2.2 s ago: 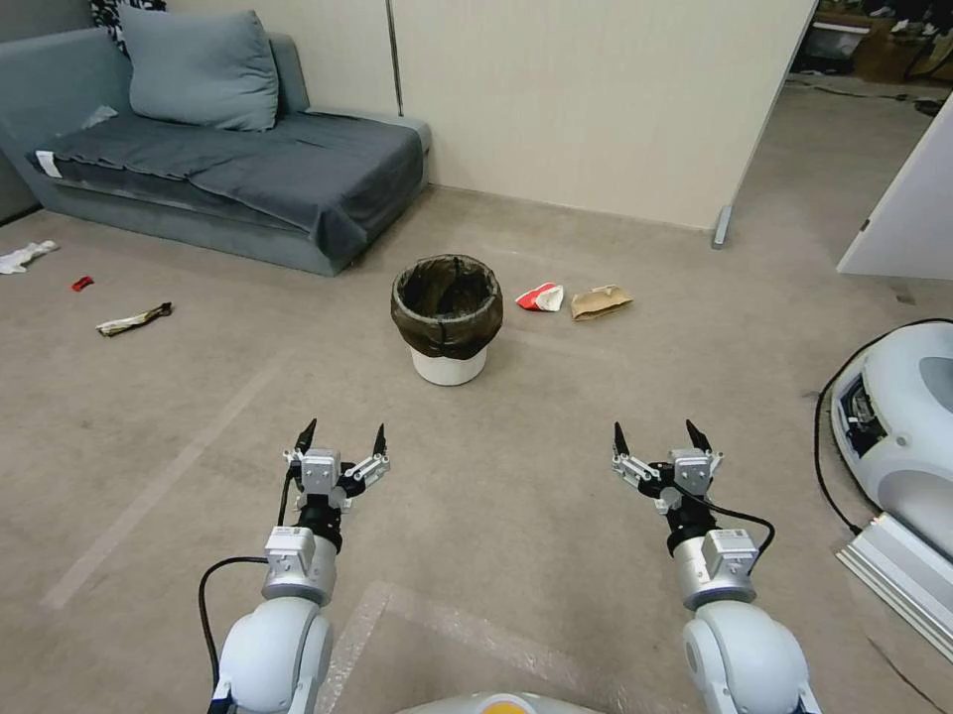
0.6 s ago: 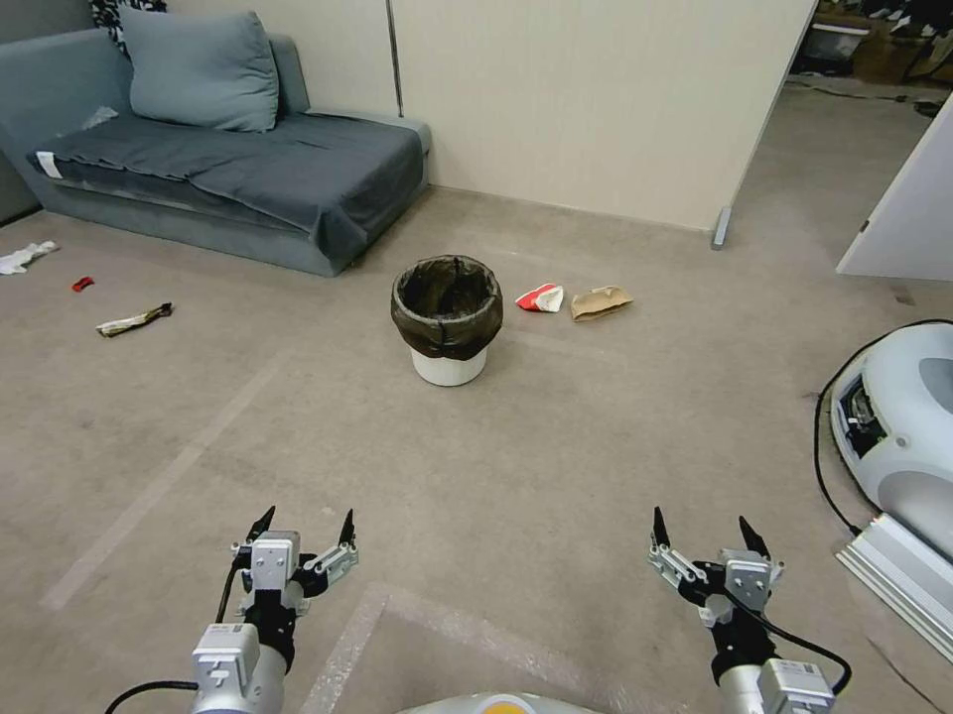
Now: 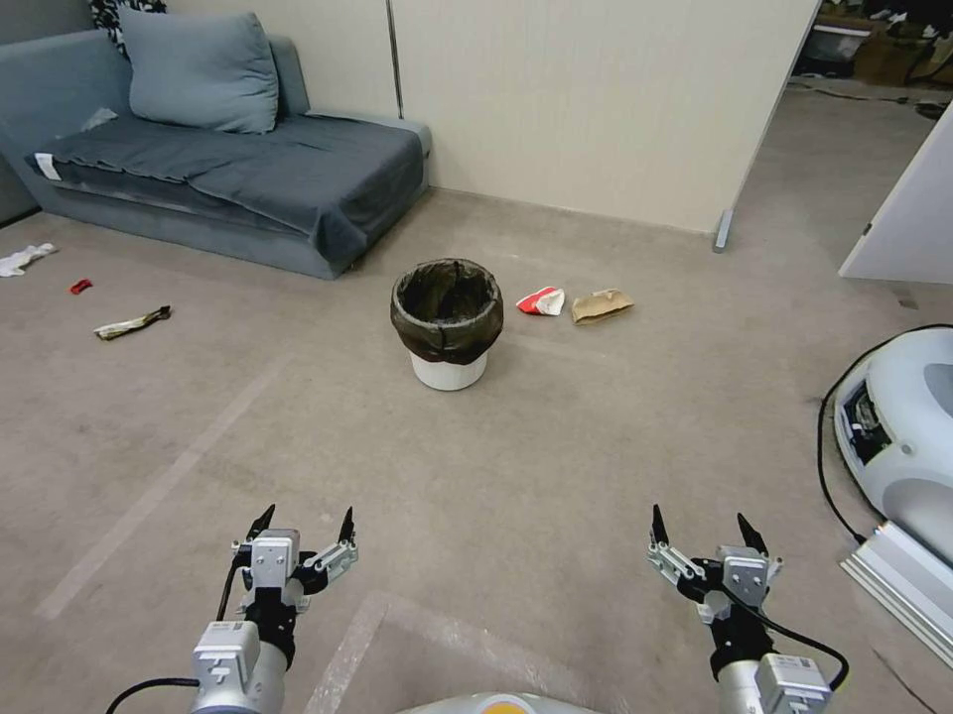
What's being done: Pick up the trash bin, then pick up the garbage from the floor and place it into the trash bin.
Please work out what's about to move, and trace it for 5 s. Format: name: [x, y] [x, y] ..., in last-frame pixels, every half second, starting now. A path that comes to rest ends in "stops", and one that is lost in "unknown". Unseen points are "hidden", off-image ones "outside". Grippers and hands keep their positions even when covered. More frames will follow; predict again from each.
trash bin with black liner: [447, 323] [445, 358] [439, 402] [433, 462] [427, 523] [426, 533] stops
brown paper bag: [602, 305] [612, 335] [619, 367] [633, 411] [647, 454] stops
crushed red and white paper cup: [542, 302] [548, 329] [551, 360] [557, 401] [563, 441] stops
robot's left gripper: [309, 523] [311, 524] [311, 524] [312, 525] [312, 527] [309, 532] [332, 529] [335, 520] [337, 522] [346, 522] [346, 526]

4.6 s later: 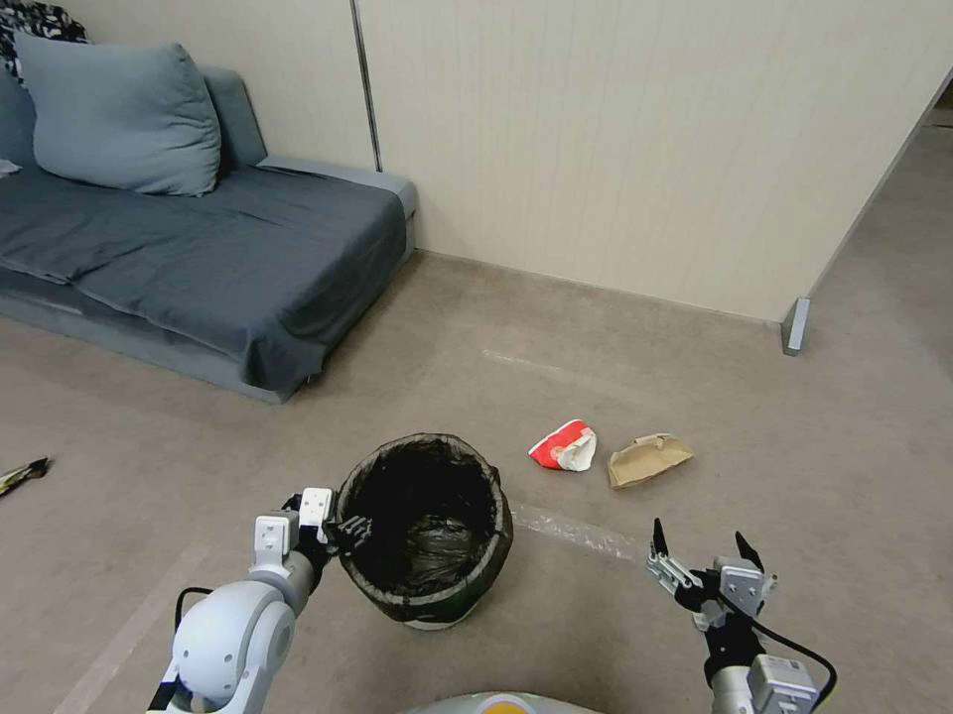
trash bin with black liner: [424, 530] [423, 535] [409, 537] [410, 526] [412, 514] [412, 511] [413, 505] [416, 499] stops
robot's left gripper: [346, 522] [346, 527] [339, 512] [329, 485] [326, 479] [325, 475] [325, 465] [329, 461] stops
robot's right gripper: [699, 539] [697, 540] [704, 528] [713, 519] [717, 514] [702, 474] [669, 444] [666, 449] [655, 444] [639, 433] [631, 434]

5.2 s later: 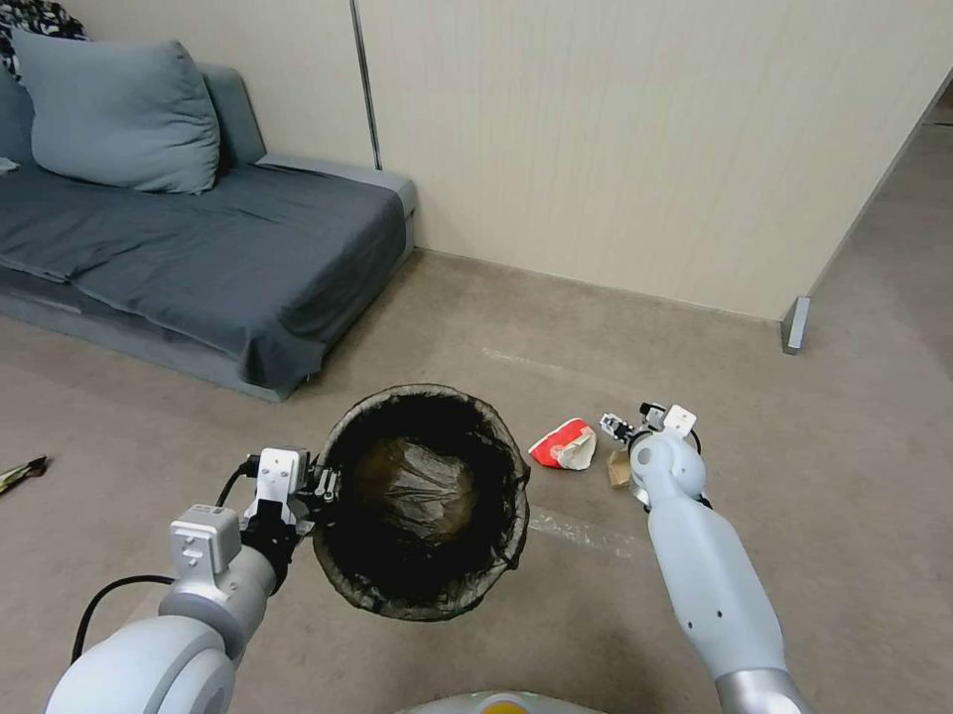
trash bin with black liner: [421, 501] [421, 504] [421, 504] [423, 504] [424, 504] [433, 519] [429, 531] stops
brown paper bag: [649, 460] [649, 460] [649, 460] [649, 460] [646, 454] [651, 457] [685, 417] [684, 356] [608, 353] [508, 402] [408, 451]
robot's left gripper: [334, 459] [334, 460] [335, 461] [336, 460] [338, 459] [347, 469] [344, 479] stops
robot's right gripper: [630, 432] [627, 427] [616, 441] [617, 459] [615, 464] [623, 476] [661, 447] [681, 375] [611, 409] [529, 466] [446, 531]

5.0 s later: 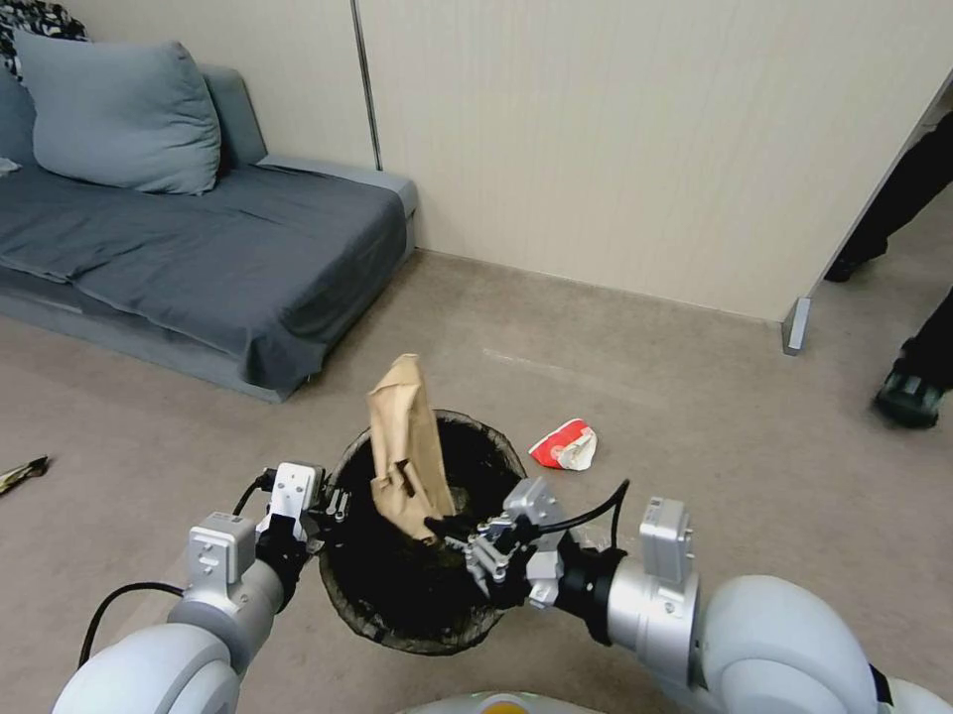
brown paper bag: [408, 451] [407, 510] [442, 519] stops
robot's right gripper: [446, 531] [446, 560] [450, 550] [503, 422] [581, 319] [562, 384] [565, 419] [574, 424] [575, 433] [574, 443] [573, 450]

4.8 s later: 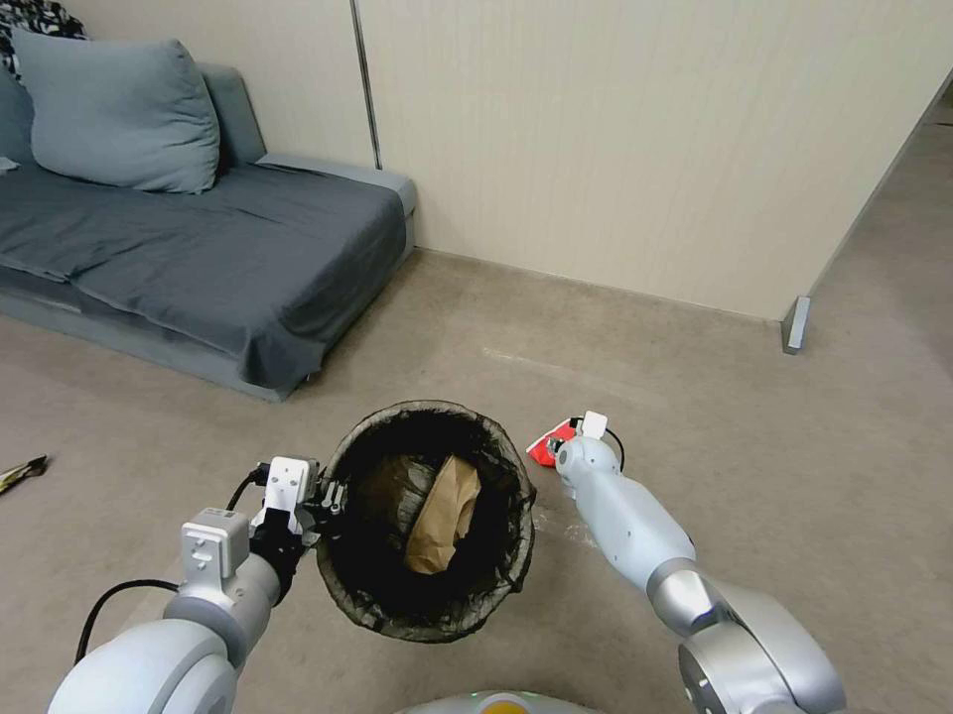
crushed red and white paper cup: [561, 445] [563, 450] [569, 442] [571, 375] [524, 378] [475, 415] [440, 471] [406, 527] [396, 542] [391, 547] [385, 547]
robot's right gripper: [572, 448] [573, 449] [578, 443] [588, 363] [549, 340] [489, 406] [438, 477] [419, 499] [439, 491] [512, 409] [675, 392]

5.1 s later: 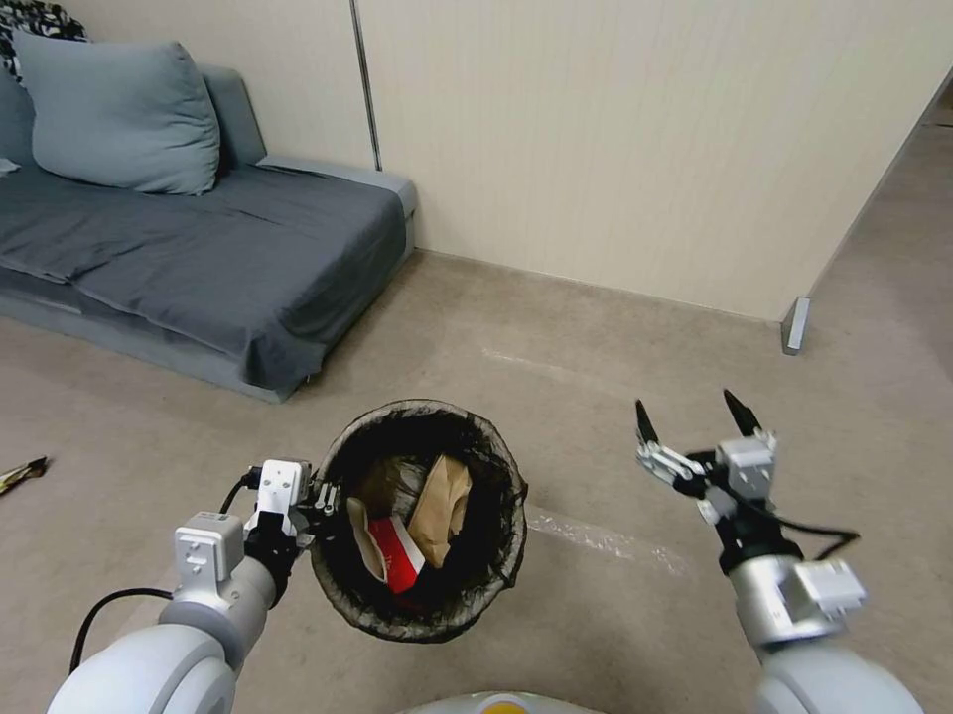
robot's right gripper: [689, 415] [707, 471] [710, 475] [716, 480] [711, 479] [711, 480] [713, 482] [713, 485] [708, 486] [698, 488] [698, 488]

